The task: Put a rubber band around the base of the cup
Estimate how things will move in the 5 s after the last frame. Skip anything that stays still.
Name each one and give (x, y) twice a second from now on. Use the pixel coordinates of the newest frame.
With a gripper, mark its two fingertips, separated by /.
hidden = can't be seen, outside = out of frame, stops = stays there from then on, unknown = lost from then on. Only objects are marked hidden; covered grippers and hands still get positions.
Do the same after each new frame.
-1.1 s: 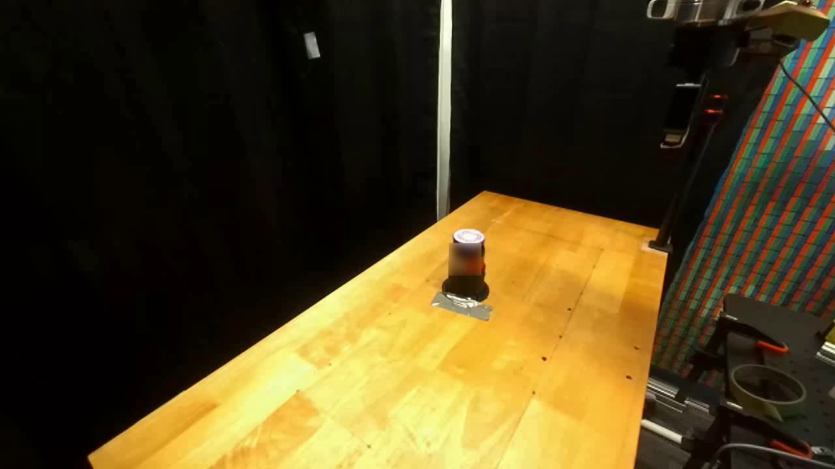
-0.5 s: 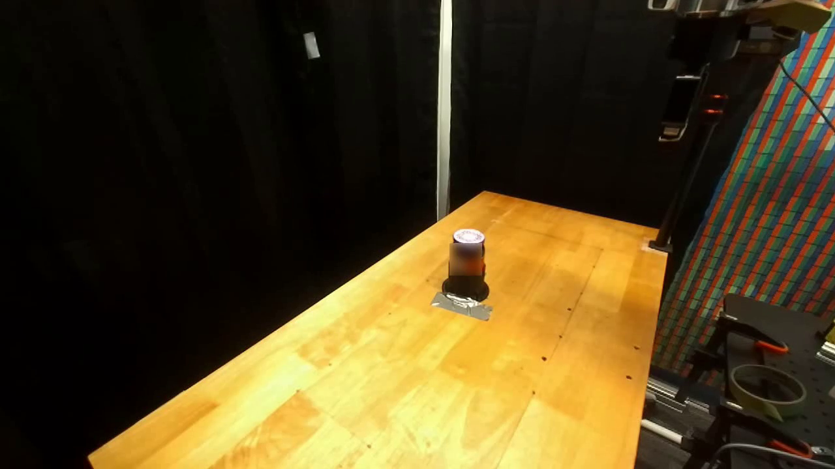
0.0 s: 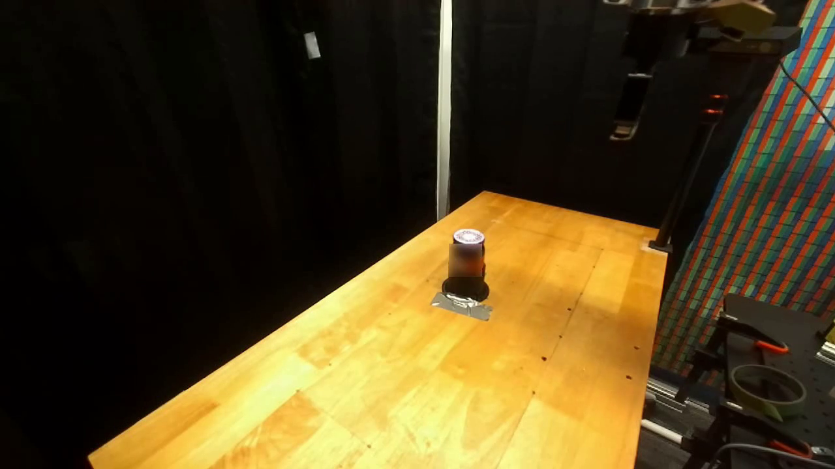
rubber band: (622, 135) (516, 160) (462, 200) (458, 222) (461, 237) (467, 236) (478, 245) (479, 253) (475, 251) stops
gripper: (626, 127)/(617, 147) (518, 148)/(501, 168) (468, 193)/(449, 212) (467, 214)/(449, 234) (470, 232)/(452, 251) (478, 234)/(459, 252) (501, 244)/(480, 260) (507, 256)/(493, 266) (500, 257)/(498, 258) (503, 249)/(502, 249) (498, 239)/(497, 240)

